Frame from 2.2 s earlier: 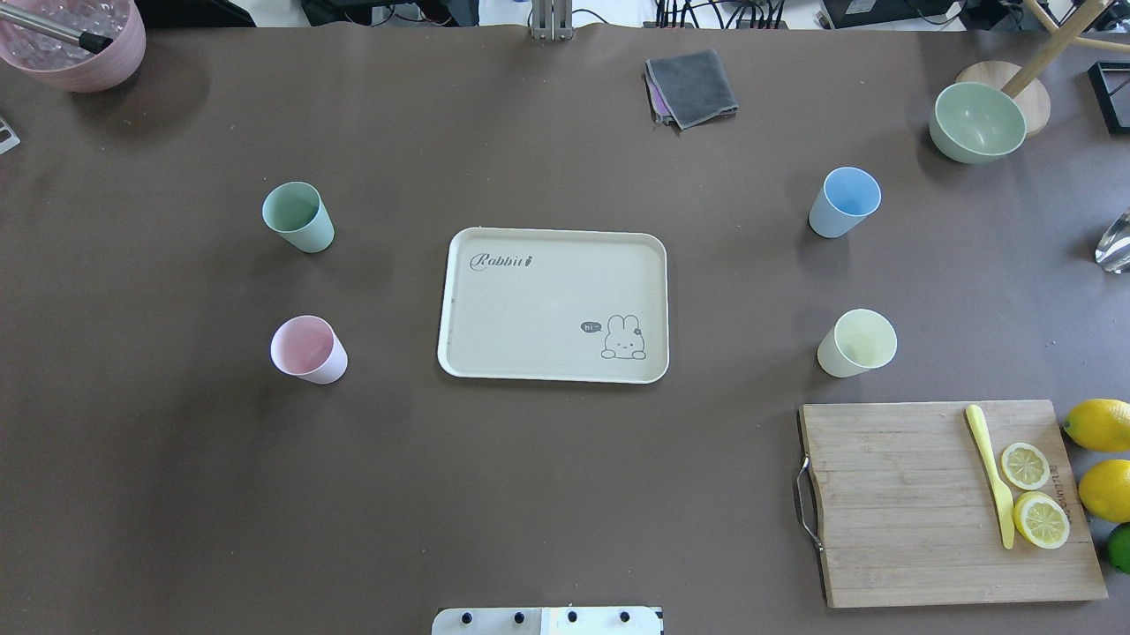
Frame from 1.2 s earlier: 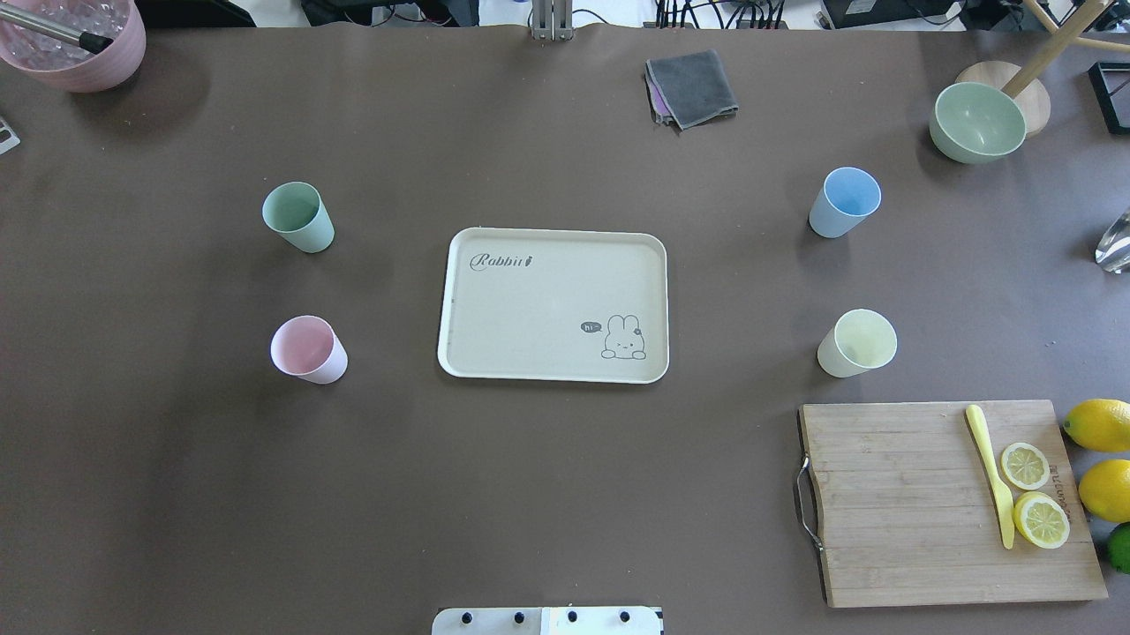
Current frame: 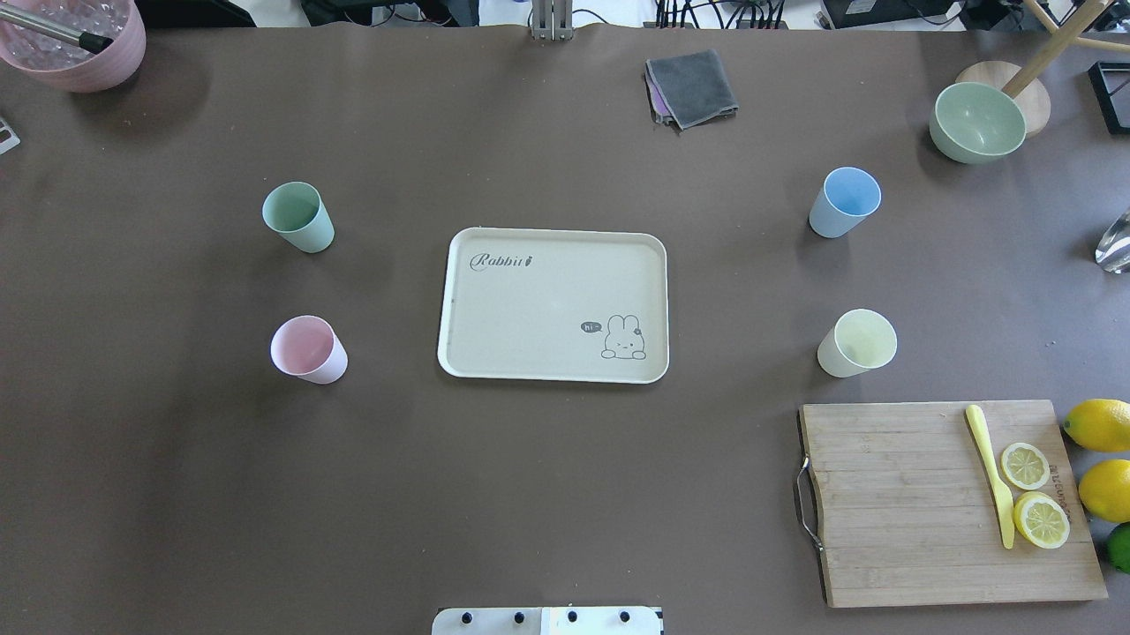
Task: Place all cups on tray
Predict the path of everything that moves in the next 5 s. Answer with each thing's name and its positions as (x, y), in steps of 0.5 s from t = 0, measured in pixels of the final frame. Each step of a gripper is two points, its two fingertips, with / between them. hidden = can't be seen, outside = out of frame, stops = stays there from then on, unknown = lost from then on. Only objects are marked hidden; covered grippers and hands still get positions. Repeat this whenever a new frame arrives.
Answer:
robot's left gripper: outside outside outside outside outside outside (85, 196)/(143, 200) (208, 252)/(269, 252) (256, 310)/(317, 312) (253, 329)/(305, 332) (264, 349)/(308, 352)
robot's right gripper: outside outside outside outside outside outside (1108, 203)/outside (1066, 202)/outside (1056, 196)/(1125, 190) stops

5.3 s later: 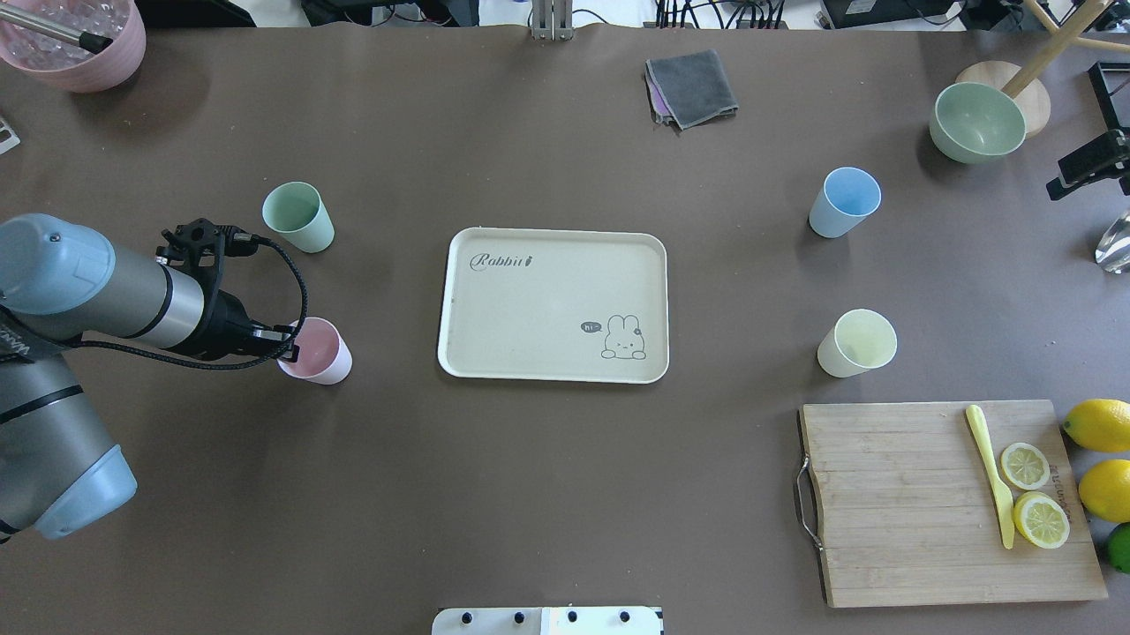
pink cup: (314, 351) (348, 325) (438, 273) (476, 270) (494, 306) (497, 321) stops
pale yellow cup: (858, 342) (858, 342) (858, 342) (858, 342) (858, 342) (858, 342) (858, 342) (858, 342) (858, 342) (852, 329) (840, 306)
robot's left gripper: (286, 353)/(298, 354) (319, 327)/(320, 327) (418, 270)/(420, 269) (449, 266)/(450, 266) (468, 306)/(470, 306) (471, 320)/(475, 319) (427, 278)/(488, 275) (407, 252)/(475, 248) (403, 247)/(471, 243) (401, 242)/(470, 238) (390, 231)/(460, 226)
robot's right gripper: (1053, 193)/(1123, 187) (1041, 197)/(1109, 190) (952, 217)/(1021, 210) (893, 253)/(963, 248) (881, 260)/(950, 256) (872, 271)/(941, 265) (860, 294)/(929, 289) (856, 322)/(924, 315) (855, 338)/(922, 329) (858, 340)/(886, 336) (863, 322)/(866, 321)

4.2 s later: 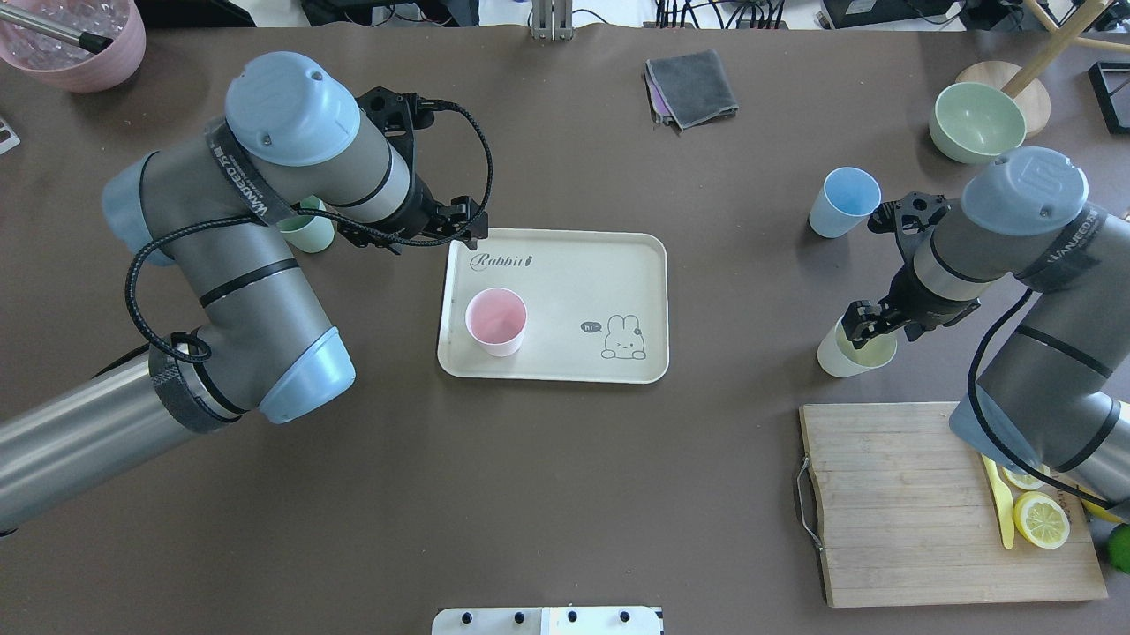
pale yellow cup: (858, 342) (847, 319) (835, 297) (765, 271) (688, 268) (657, 295) (638, 316) stops
green cup: (298, 217) (298, 217) (298, 217) (298, 217) (298, 217) (298, 217) (298, 217) (298, 217) (298, 217) (300, 218) (322, 206)
robot's left gripper: (403, 246)/(471, 242) (397, 237)/(466, 233) (373, 222)/(443, 218) (244, 157)/(315, 168) (189, 131)/(255, 147) (201, 132)/(263, 145) (205, 132)/(267, 145) (219, 149)/(281, 160) (233, 182)/(291, 193) (256, 210)/(287, 215) (281, 209)/(283, 209)
robot's right gripper: (853, 340)/(912, 332) (866, 335)/(870, 335) (857, 308)/(859, 307) (789, 269)/(792, 268) (706, 276)/(708, 276) (670, 301)/(672, 301) (658, 319)/(661, 319) (633, 309)/(678, 309) (642, 273)/(709, 277) (678, 224)/(745, 233) (757, 168)/(827, 177)

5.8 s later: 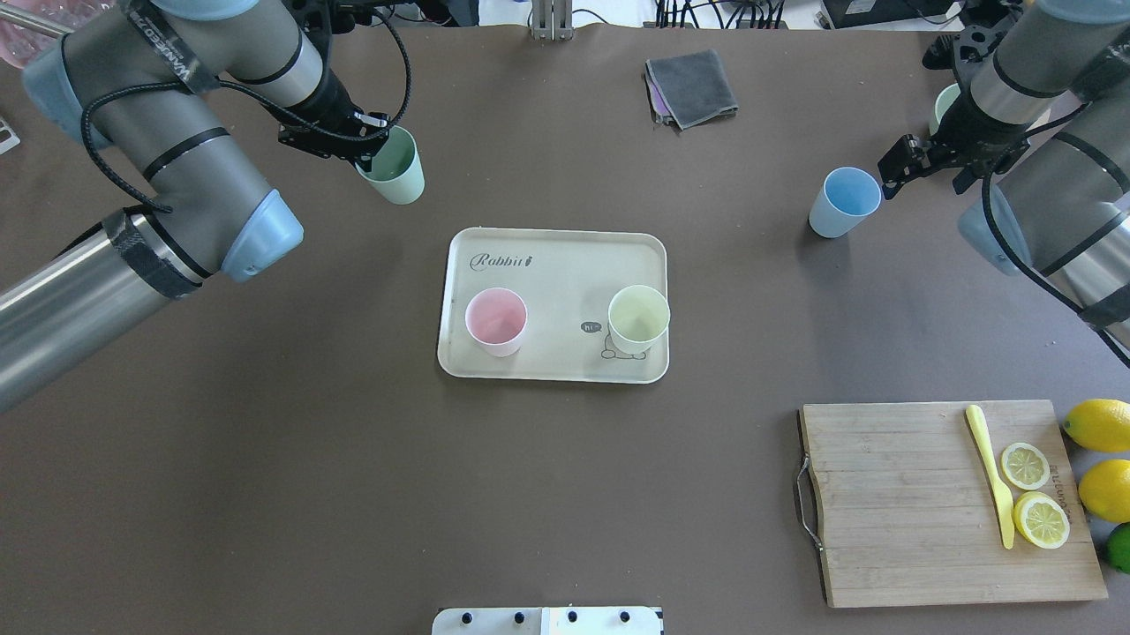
green cup: (390, 164) (408, 171) (412, 175) (433, 200) (467, 236) (486, 258) stops
blue cup: (846, 201) (846, 201) (846, 201) (846, 201) (846, 201) (845, 202) (824, 190) (787, 167) (711, 189) (654, 222) (628, 245)
robot's left gripper: (363, 165)/(365, 165) (382, 173)/(384, 173) (383, 174)/(385, 174) (407, 199)/(408, 199) (445, 242)/(447, 242) (463, 260)/(465, 260) (442, 234)/(487, 235) (372, 168)/(437, 172) (245, 117)/(308, 130) (183, 103)/(245, 117) (167, 106)/(230, 120)
robot's right gripper: (888, 194)/(954, 188) (878, 186)/(942, 181) (858, 197)/(920, 193) (848, 209)/(905, 206) (848, 210)/(903, 207) (851, 211)/(892, 208) (859, 190)/(862, 190) (828, 159)/(830, 159) (734, 189)/(736, 189) (663, 236)/(665, 236) (635, 247)/(648, 248)

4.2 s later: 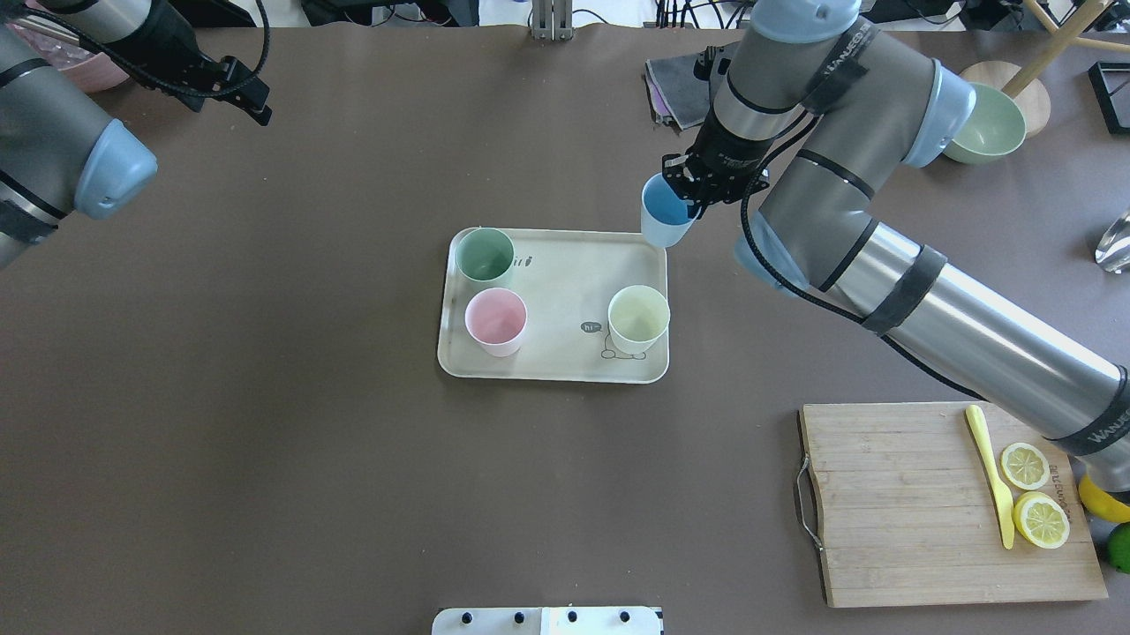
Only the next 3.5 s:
blue cup: (669, 208) (643, 231) (620, 252) stops
robot's left gripper: (205, 106)/(267, 119) (176, 104)/(238, 118) (160, 107)/(222, 121) (56, 58)/(117, 82) outside outside outside outside
robot's right gripper: (696, 212)/(698, 212) (647, 244)/(650, 244) (631, 232)/(663, 235) (705, 152)/(775, 163) (917, 166)/(986, 165) (1128, 217)/outside outside outside

